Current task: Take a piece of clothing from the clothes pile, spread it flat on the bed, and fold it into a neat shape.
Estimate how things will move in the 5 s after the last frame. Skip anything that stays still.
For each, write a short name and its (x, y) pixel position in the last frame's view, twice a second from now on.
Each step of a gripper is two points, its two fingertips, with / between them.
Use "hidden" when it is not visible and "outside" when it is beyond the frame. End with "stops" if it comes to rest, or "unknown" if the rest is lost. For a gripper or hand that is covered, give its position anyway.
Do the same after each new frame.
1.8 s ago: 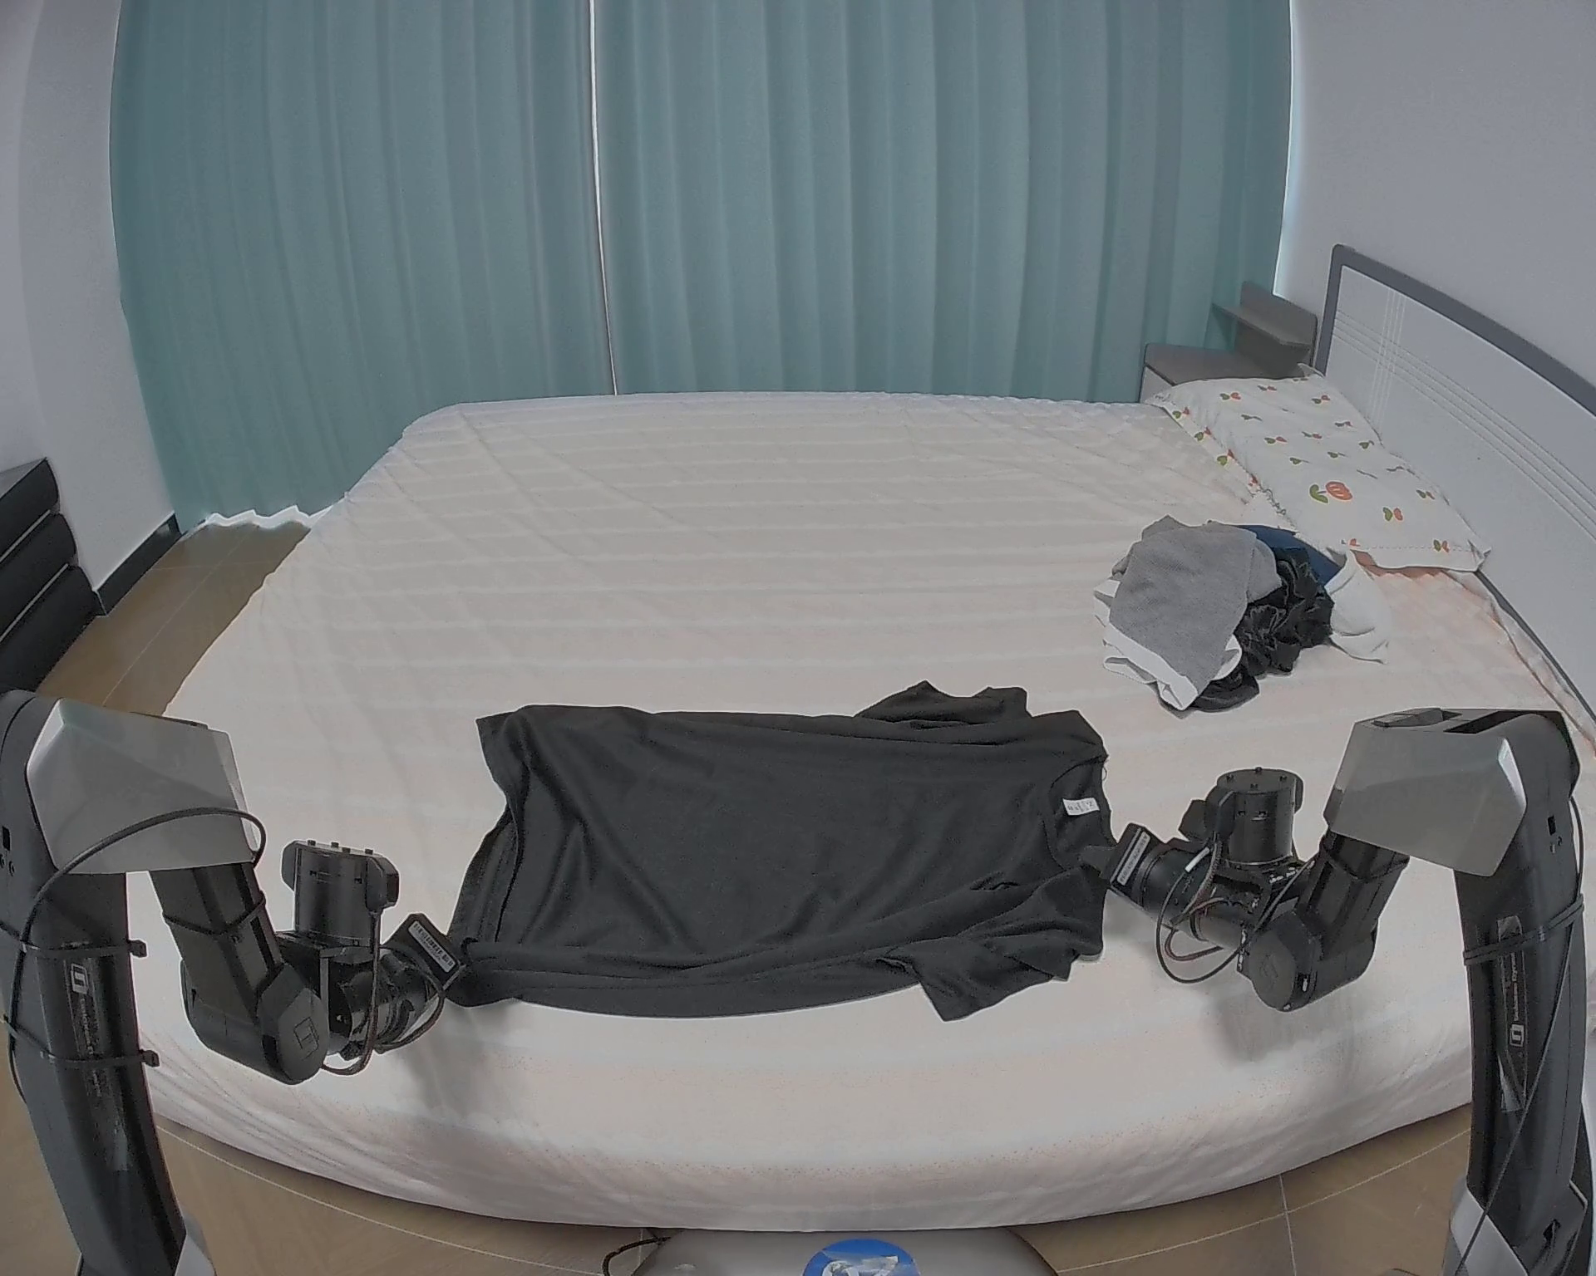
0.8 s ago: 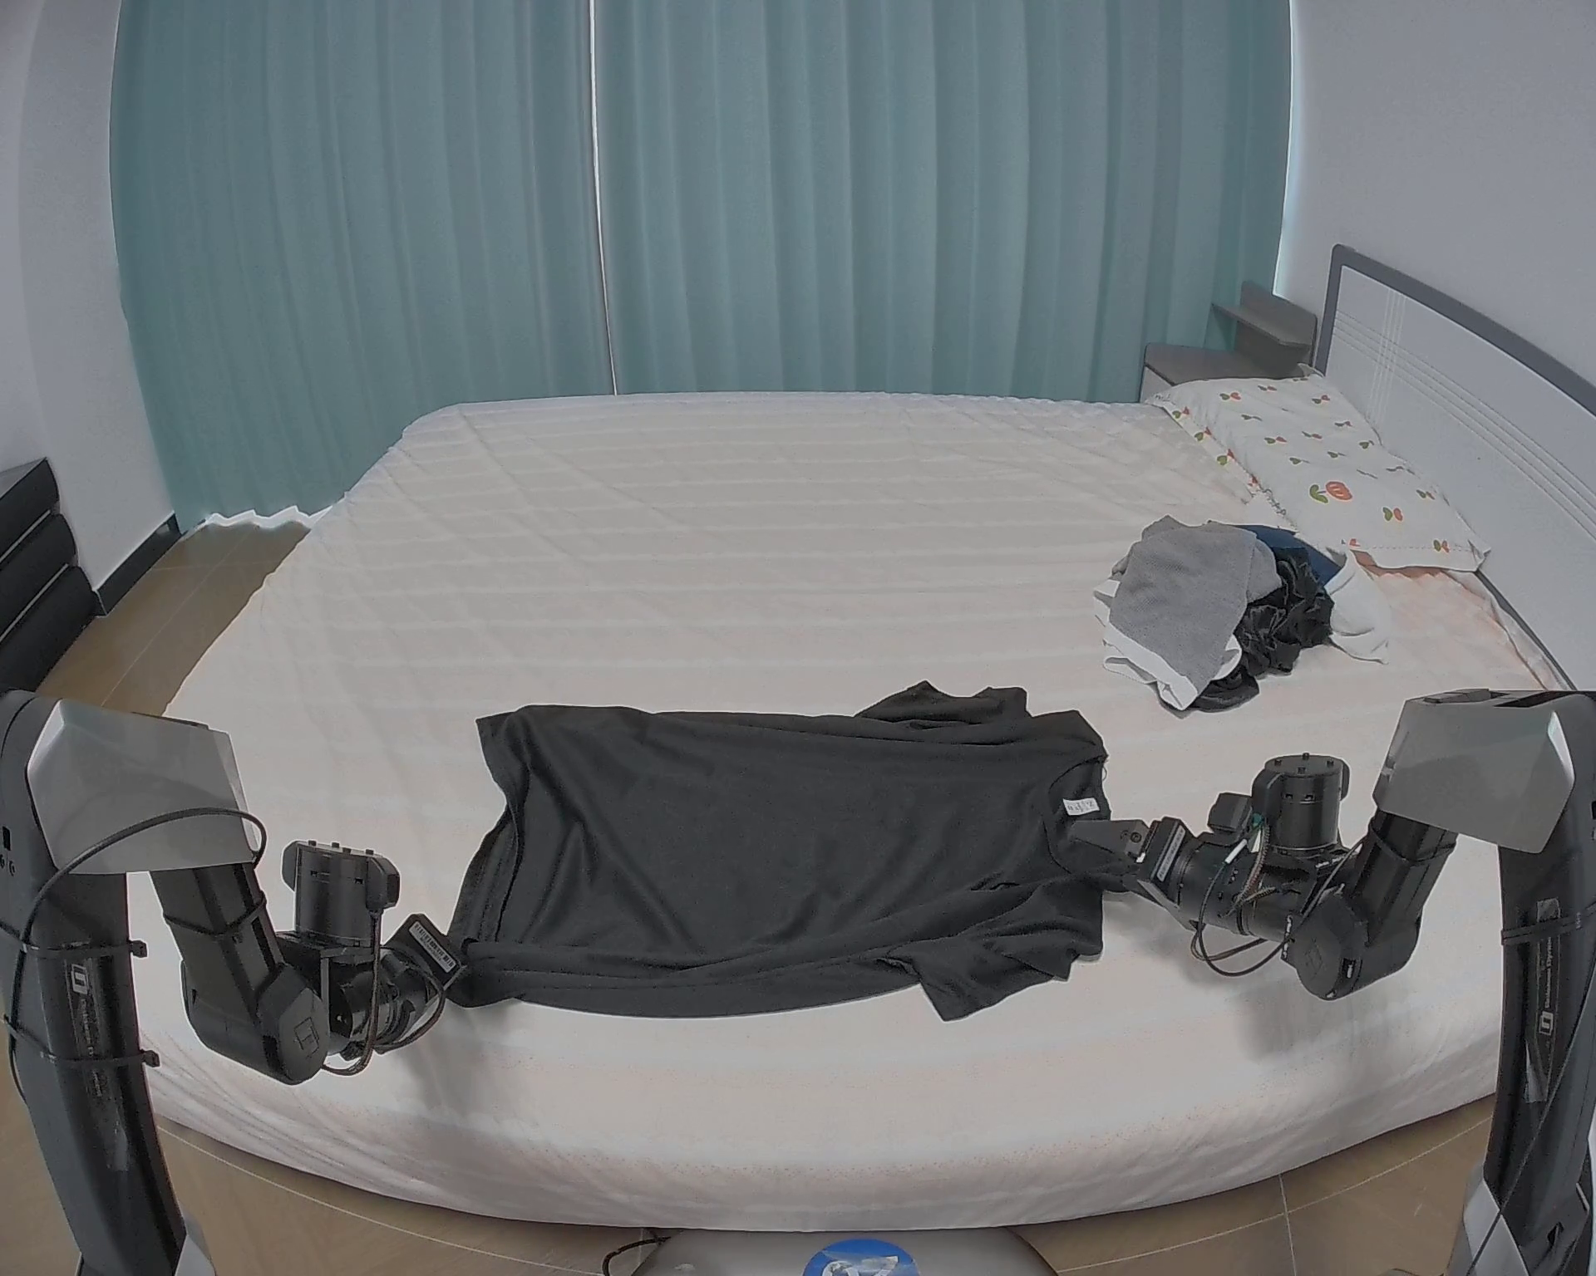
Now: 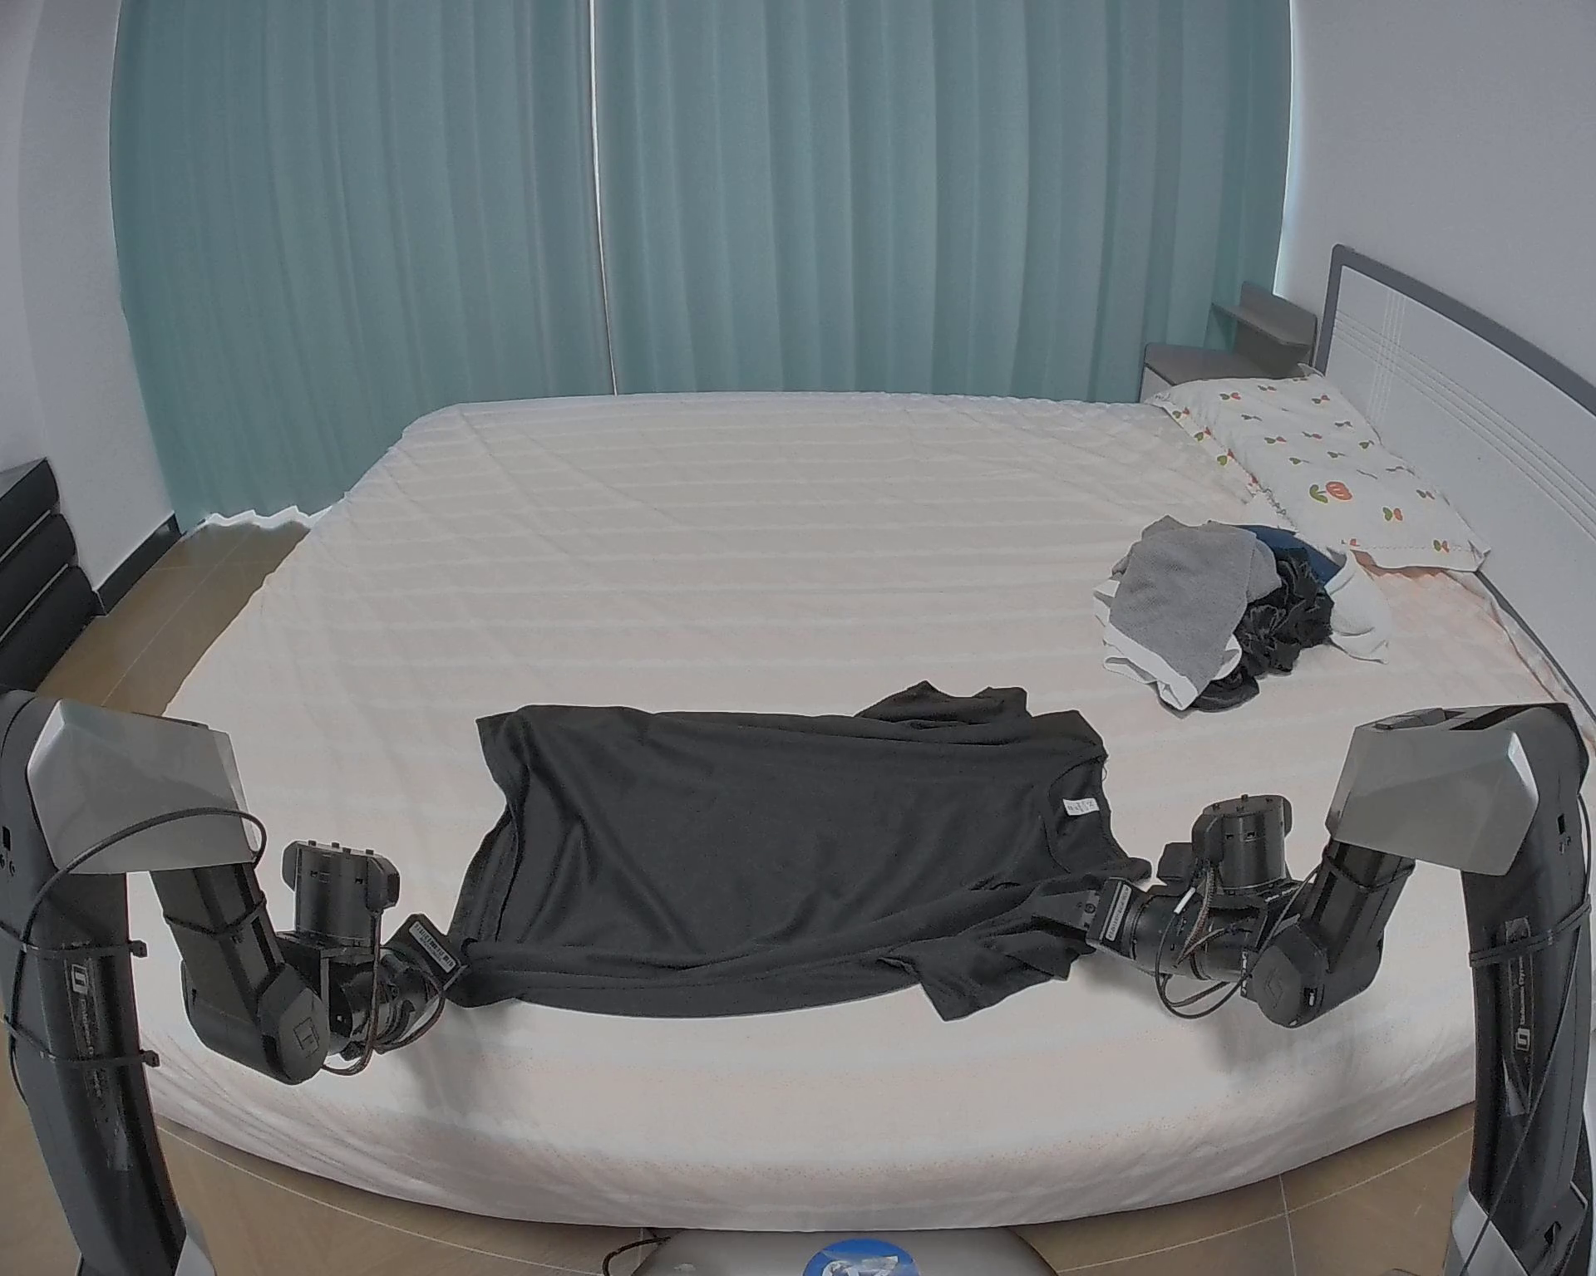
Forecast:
black T-shirt: (790, 857) (790, 852) (789, 846) (788, 840) (788, 840) (788, 840) (789, 839) (794, 839) (796, 867) (786, 915) (767, 931)
robot's left gripper: (441, 971)/(445, 967) (441, 970)/(445, 966) (441, 973)/(445, 969) (442, 970)/(446, 966) (442, 971)/(446, 967) (443, 970)/(446, 966) (443, 969)/(446, 965) (428, 938)/(432, 934) (382, 937)/(386, 934) (379, 1047)/(384, 1046) (390, 1119)/(402, 1119)
robot's right gripper: (1043, 894)/(1092, 922) (1070, 836)/(1074, 838) (1051, 797)/(1055, 799) (1037, 779)/(1097, 822) (1056, 848)/(1121, 902) (1009, 890)/(1080, 943) (1040, 911)/(1044, 914) (1111, 895)/(1114, 898) (1175, 969)/(1179, 971) (1191, 1079)/(1196, 1079) (1174, 1135)/(1209, 1132)

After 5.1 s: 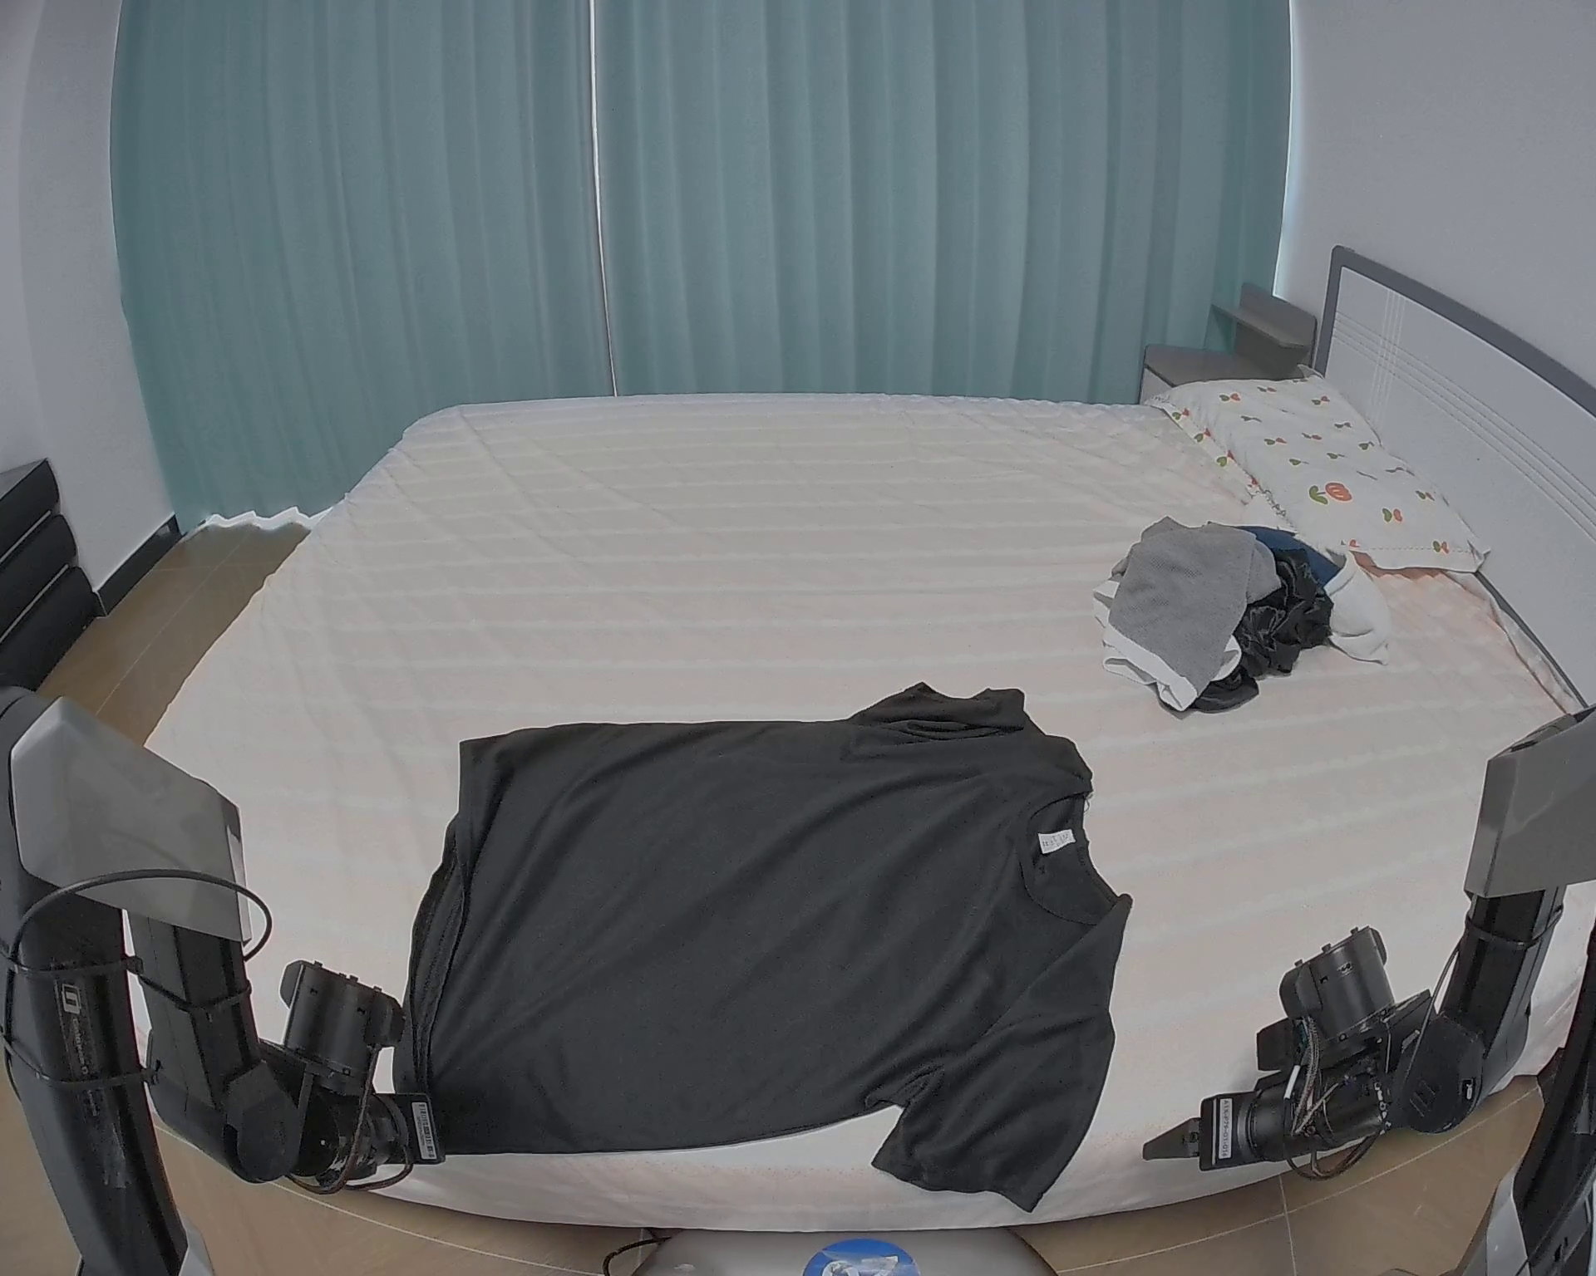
black T-shirt: (763, 935) (763, 935) (763, 935) (765, 935) (773, 937) (781, 938) (786, 936) (787, 926) (788, 916) (808, 910) (853, 917)
robot's left gripper: (380, 1122)/(417, 1122) (321, 1066)/(427, 1054) (363, 1019)/(447, 969) (395, 1012)/(468, 947) (399, 1023)/(473, 962) (401, 1035)/(477, 977) (396, 1040)/(478, 992) (393, 1045)/(477, 1002) (390, 1039)/(475, 997) (383, 1025)/(464, 978) (415, 1037)/(501, 989)
robot's right gripper: (1153, 1140)/(1224, 1134) (1134, 1000)/(1218, 1032) (1059, 984)/(1140, 1025) (1099, 1029)/(1103, 1031) (1144, 1064)/(1149, 1065) (1156, 1099)/(1164, 1100) (1129, 1039)/(1217, 1057) (1145, 996)/(1228, 1021) stops

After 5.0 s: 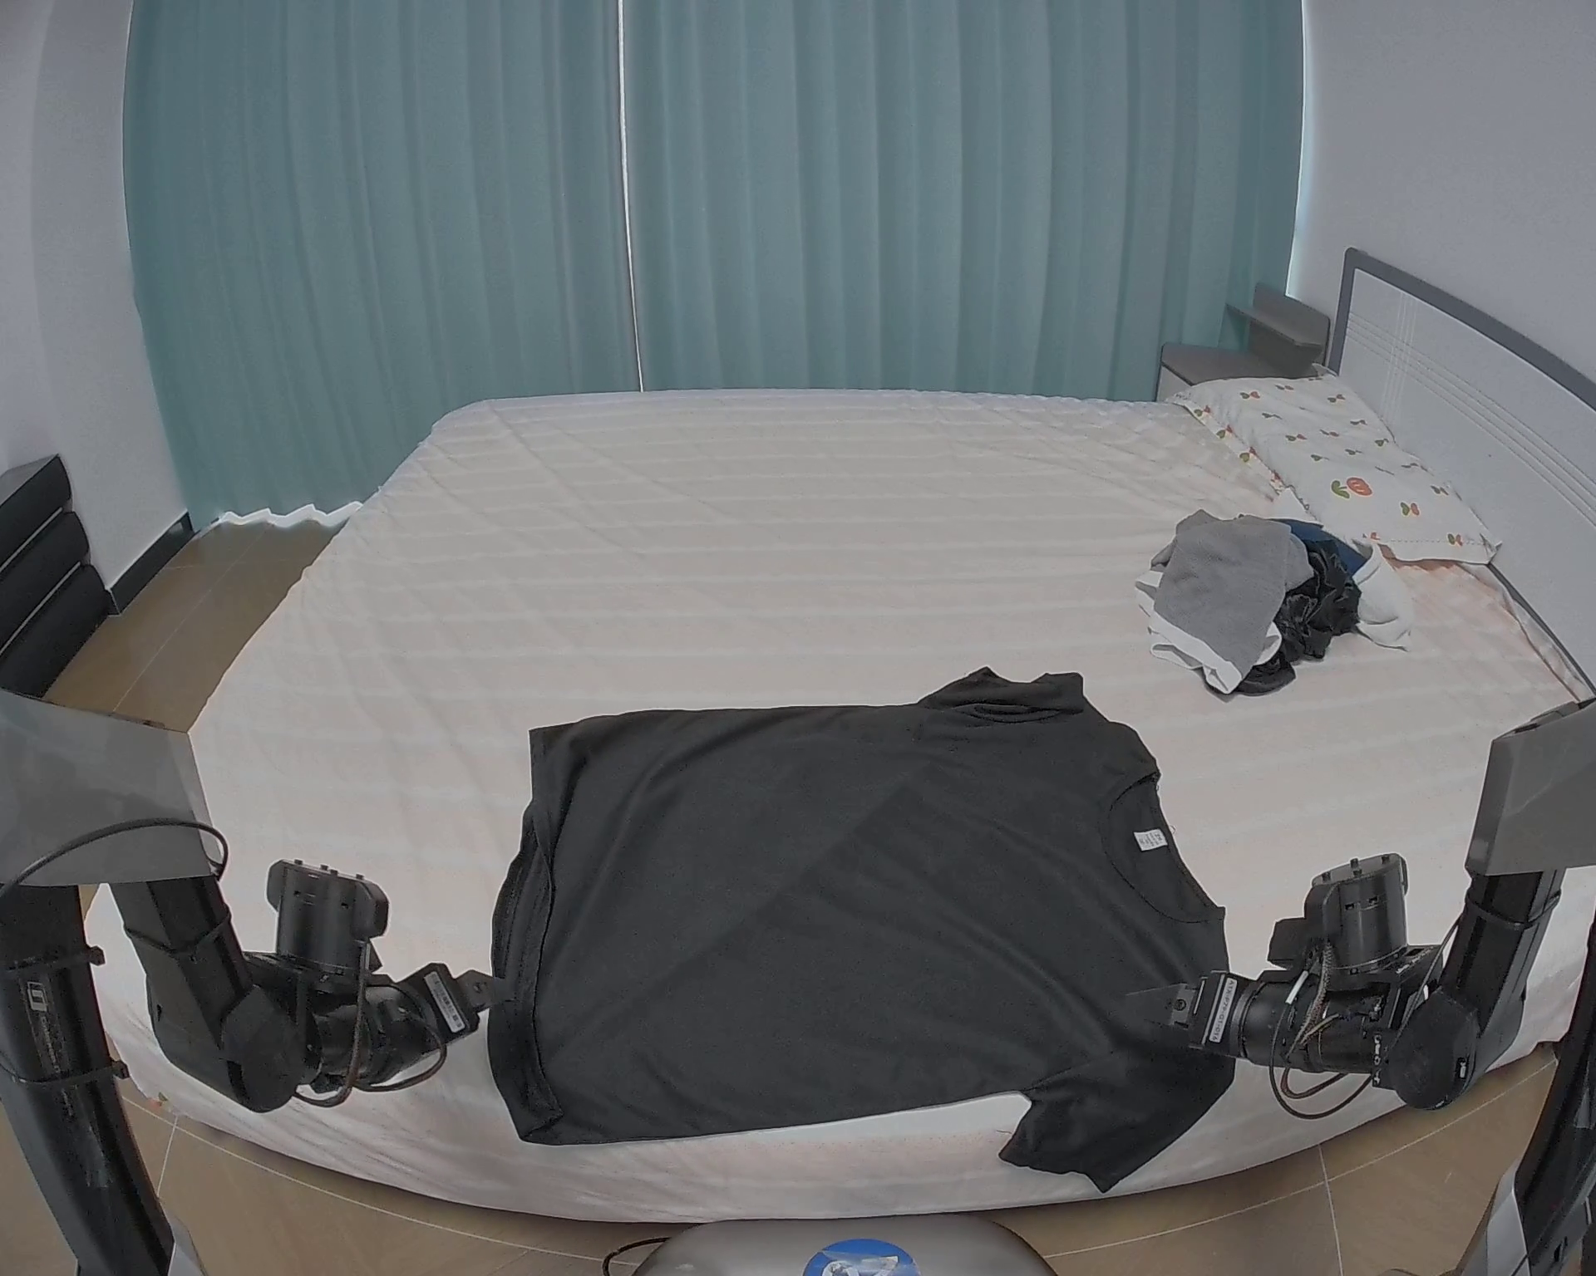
black T-shirt: (853, 917) (853, 917) (851, 919) (849, 920) (845, 920) (845, 921) (845, 922) (845, 942) (848, 987) stops
robot's left gripper: (415, 1037)/(501, 989) (450, 1064)/(550, 1030) (423, 1085)/(527, 1061) (371, 1081)/(479, 1068) (337, 1082)/(446, 1077) (315, 1065)/(422, 1059) (350, 1013)/(449, 982) (369, 1001)/(462, 961) (385, 943)/(468, 887) (432, 811)/(509, 748) (480, 787)/(545, 723)
robot's right gripper: (1134, 993)/(1217, 1017) (1133, 997)/(1217, 1020) (1129, 1005)/(1214, 1027) (1132, 1004)/(1217, 1026) (1136, 1004)/(1221, 1025) (1136, 1003)/(1221, 1025) (1135, 1001)/(1221, 1023) (1135, 1001)/(1220, 1023) (1133, 999)/(1218, 1022) (1126, 971)/(1208, 1006) (1116, 954)/(1194, 997)

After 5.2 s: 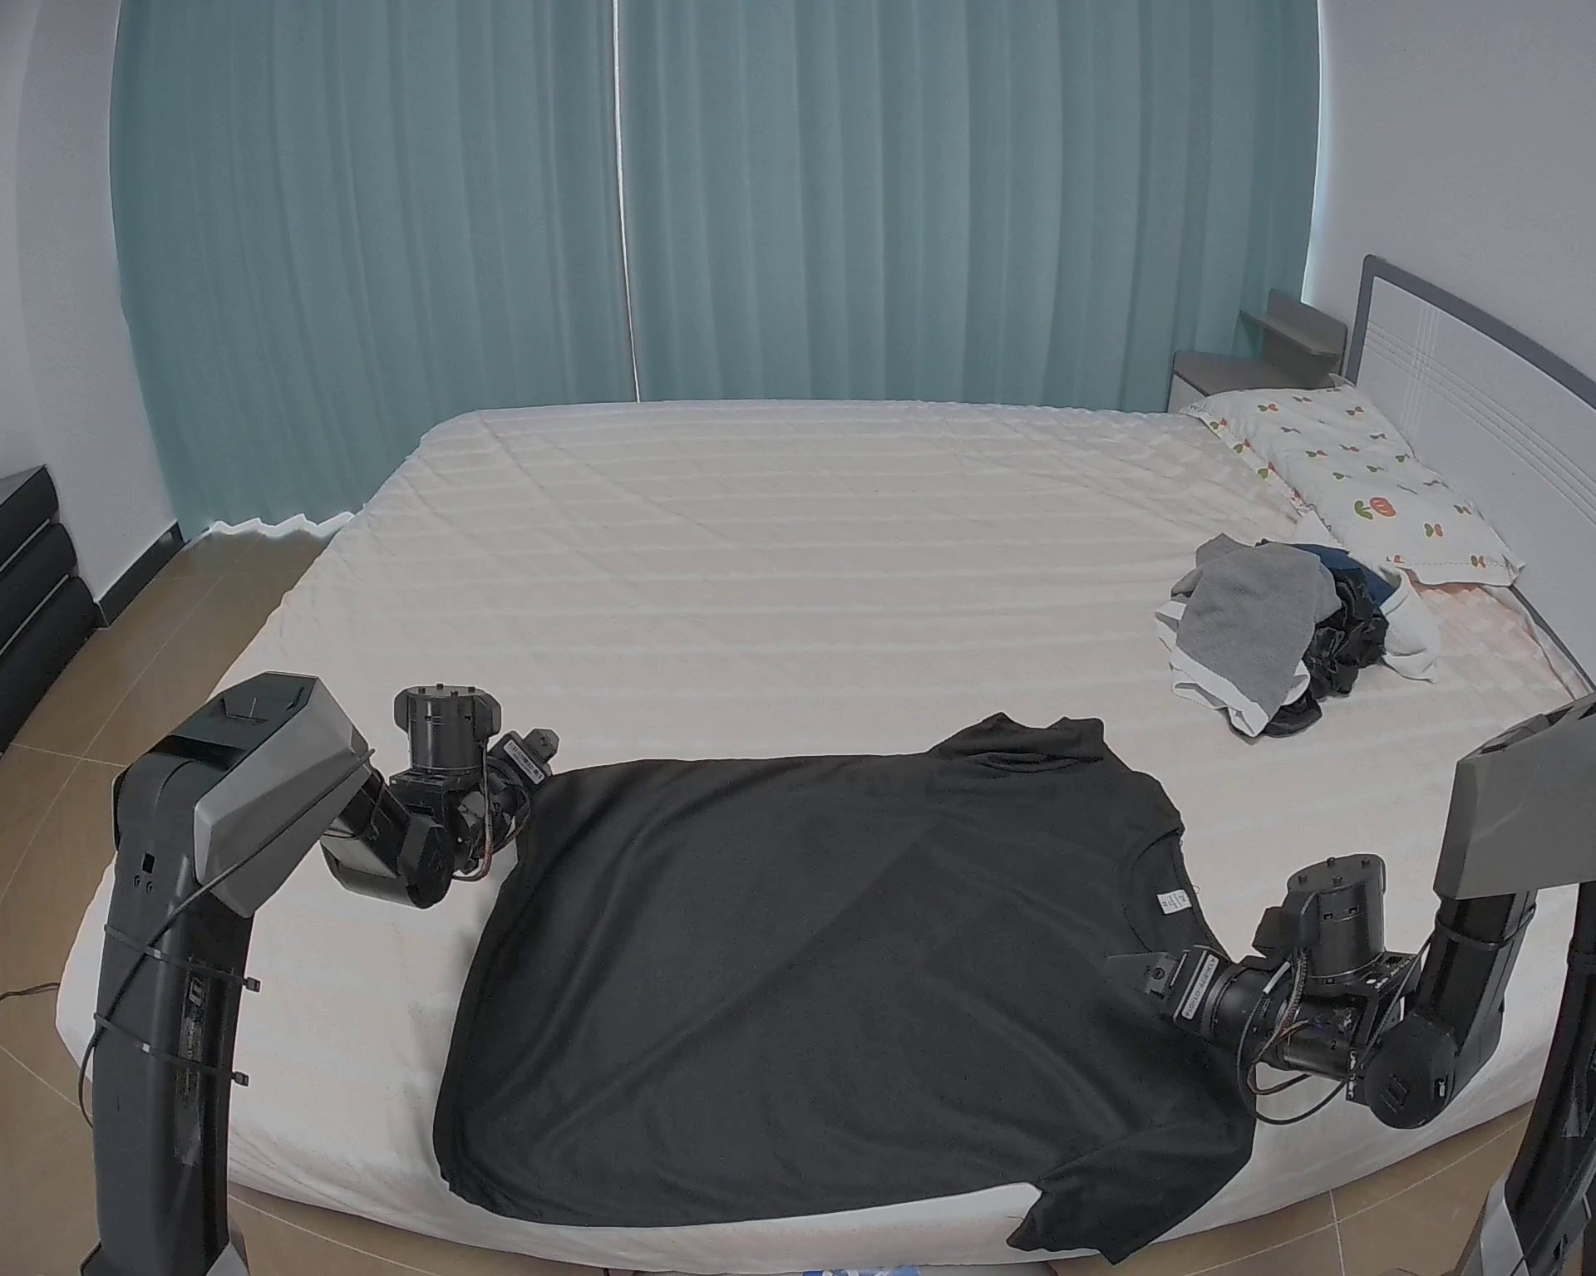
black T-shirt: (848, 987) (848, 987) (844, 982) (842, 979) (841, 979) (840, 975) (840, 970) (843, 936) (845, 902) stops
robot's left gripper: (487, 802)/(552, 739) (510, 812)/(575, 751) (519, 751)/(522, 747) (502, 719)/(505, 716) (500, 734)/(507, 725) (453, 793)/(510, 723) (418, 834)/(486, 760) (422, 1002)/(500, 935) (441, 1048)/(526, 994) (474, 1046)/(480, 1042) (453, 1072)/(458, 1070)

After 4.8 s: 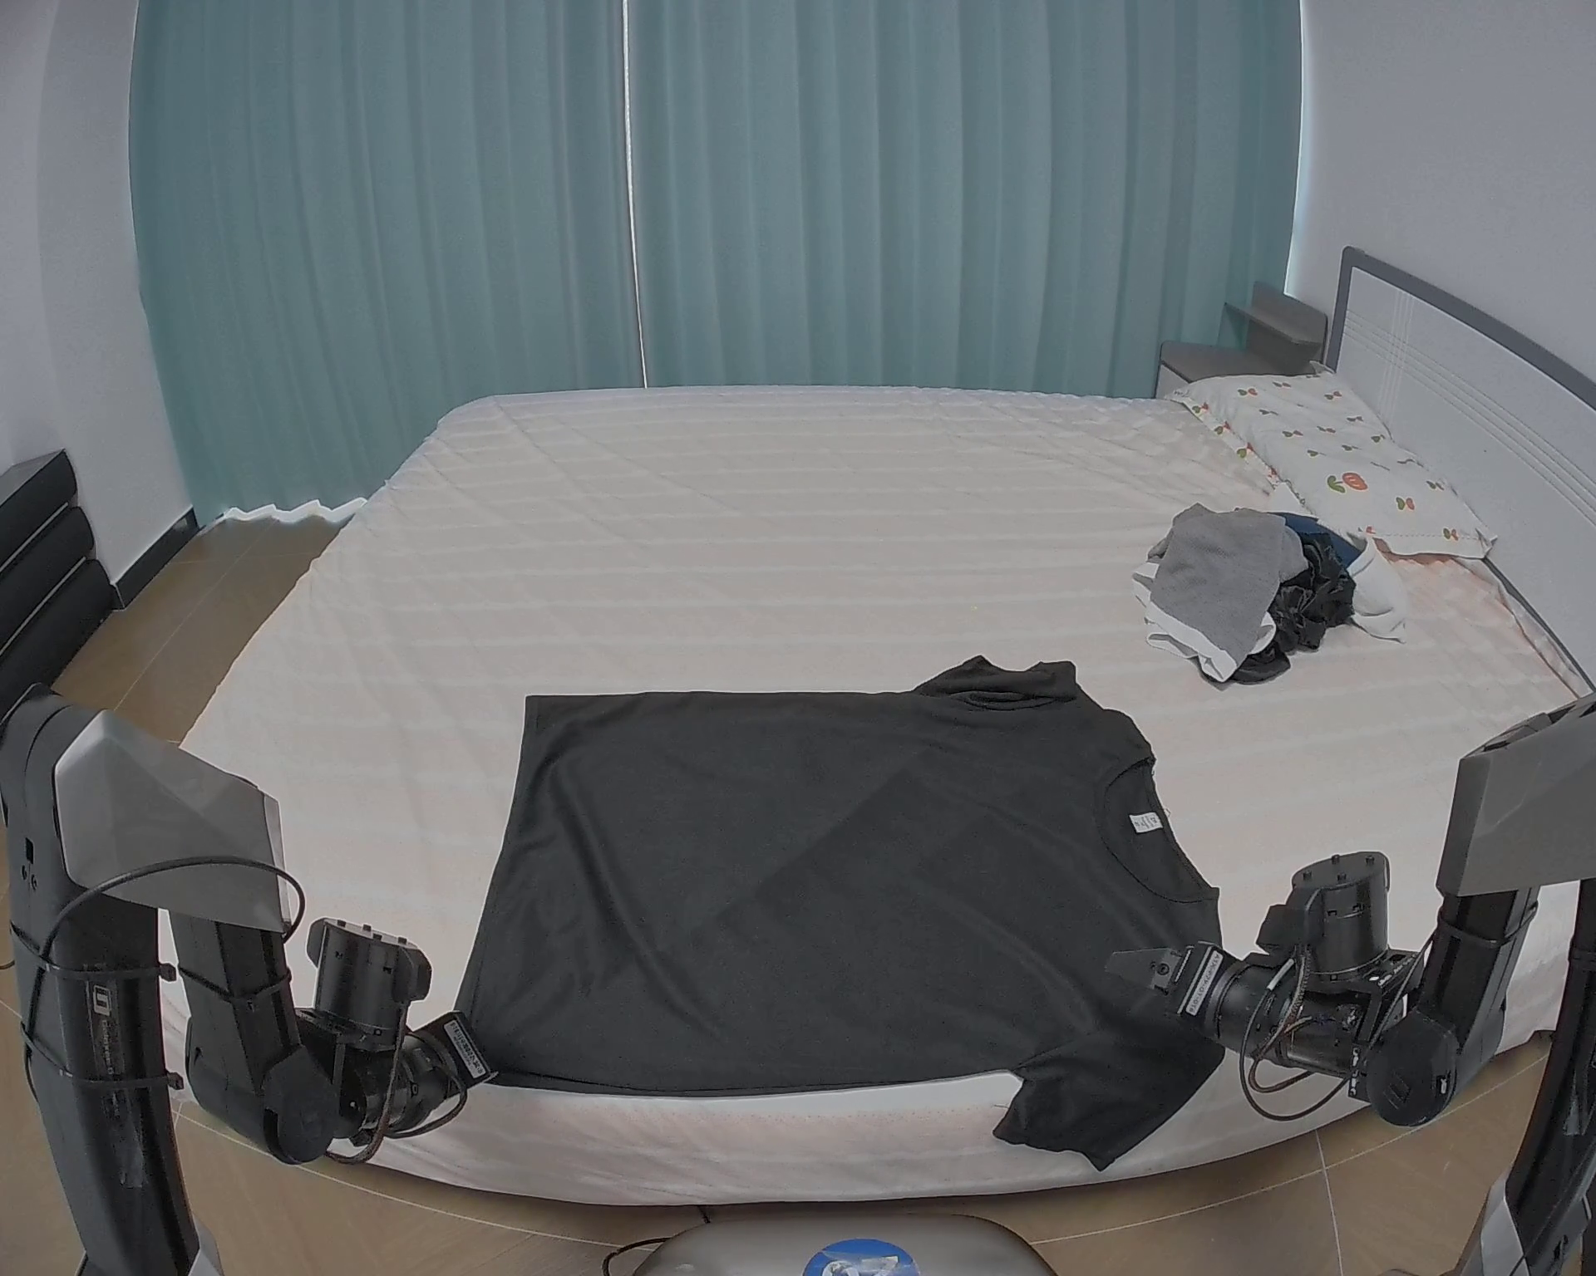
black T-shirt: (843, 895) (842, 896) (840, 897) (840, 897) (845, 902) (844, 904) (843, 906) (844, 948) (845, 984) stops
robot's left gripper: (462, 1059)/(467, 1056) (452, 1076)/(457, 1073) (452, 1078)/(458, 1076) (452, 1080)/(458, 1077) (450, 1087)/(456, 1085) (420, 1100)/(487, 1074) (389, 1050)/(479, 1005) (396, 1008)/(474, 946) (411, 1012)/(487, 951) (445, 1015)/(513, 947) (449, 1021)/(517, 952)
robot's right gripper: (1117, 953)/(1194, 998) (1139, 967)/(1216, 1008) (1157, 984)/(1237, 1016) (1201, 1037)/(1213, 1039) (1239, 1049)/(1243, 1049) (1225, 1036)/(1255, 1040) (1213, 953)/(1296, 982) (1176, 838)/(1248, 890) (1124, 738)/(1195, 795) (1069, 696)/(1133, 762) (1037, 690)/(1097, 753)

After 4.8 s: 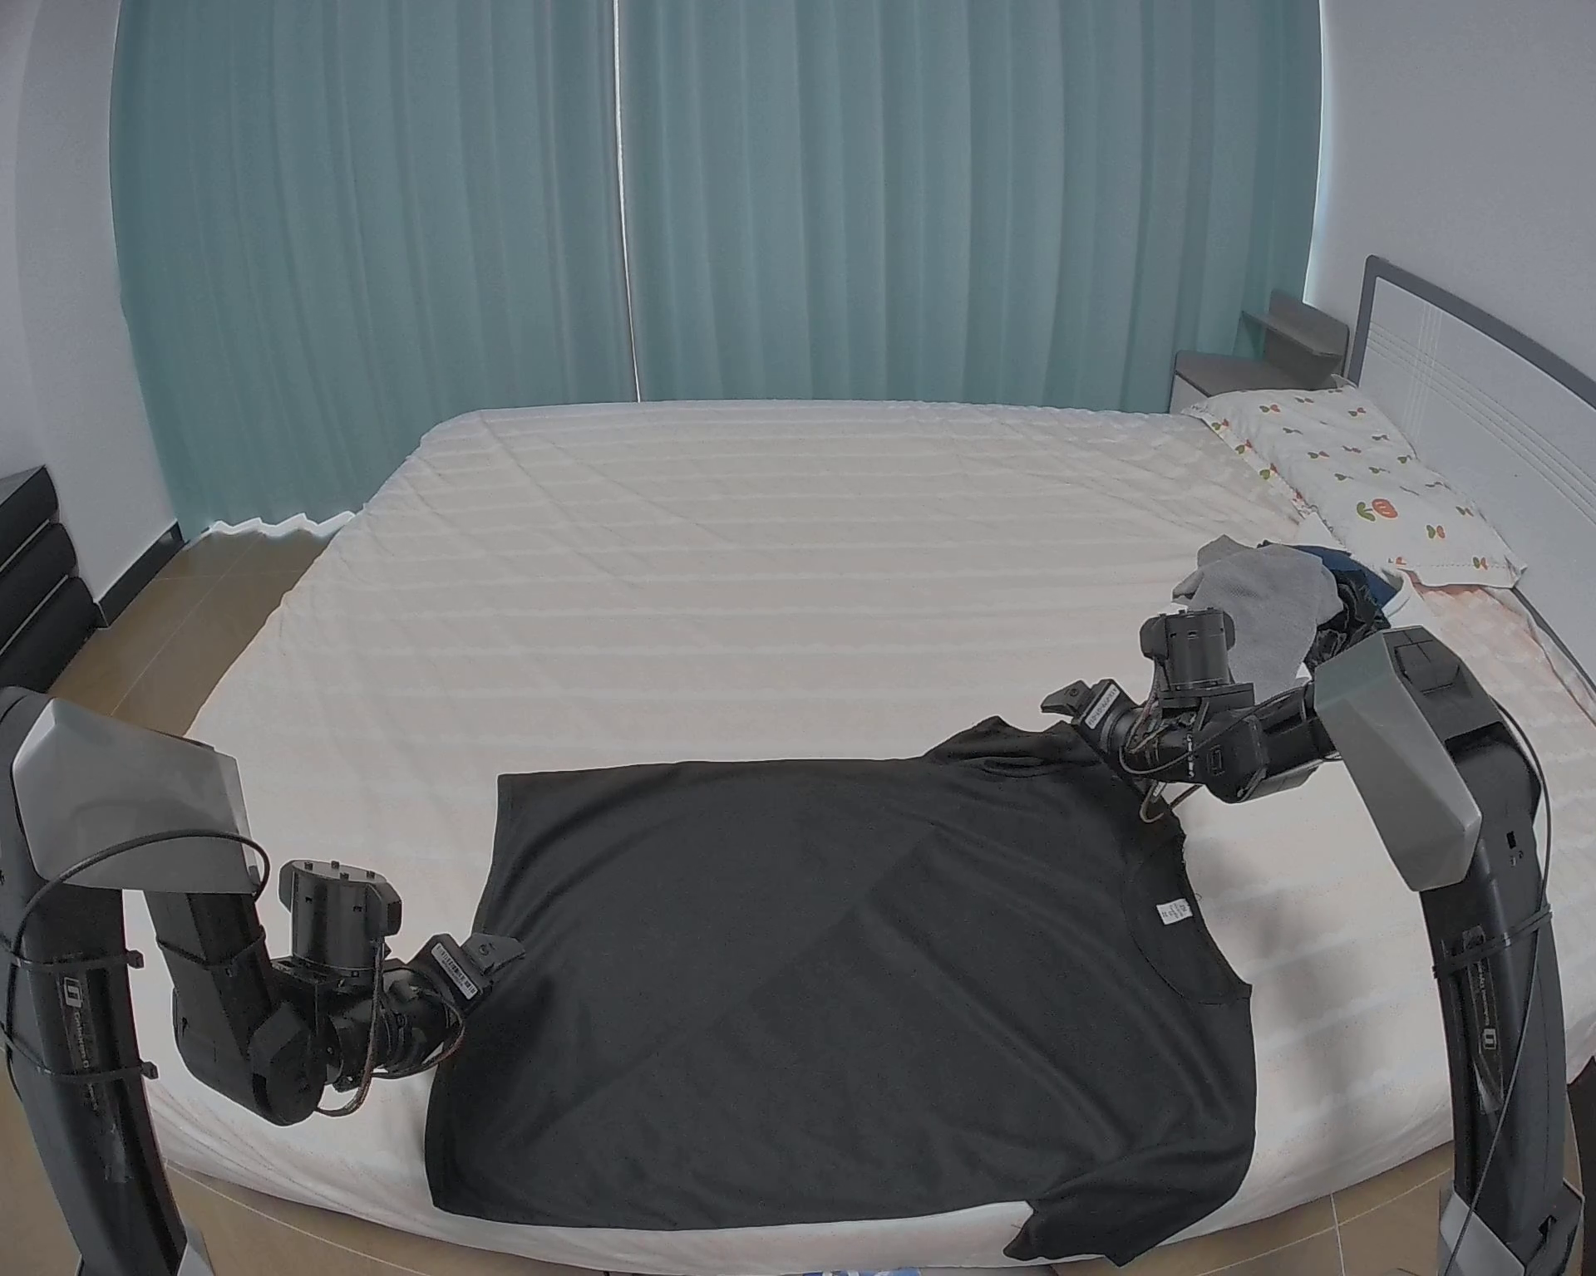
robot's right gripper: (1052, 698)/(1113, 763) (1022, 724)/(1082, 784) (1059, 719)/(1062, 722) (1070, 685)/(1089, 705) (1078, 659)/(1138, 716) (1084, 711)/(1143, 761) (1105, 723)/(1122, 738) (1128, 694)/(1131, 697) (1147, 676)/(1150, 679) (1132, 707)/(1150, 723) (1140, 725)/(1199, 779)

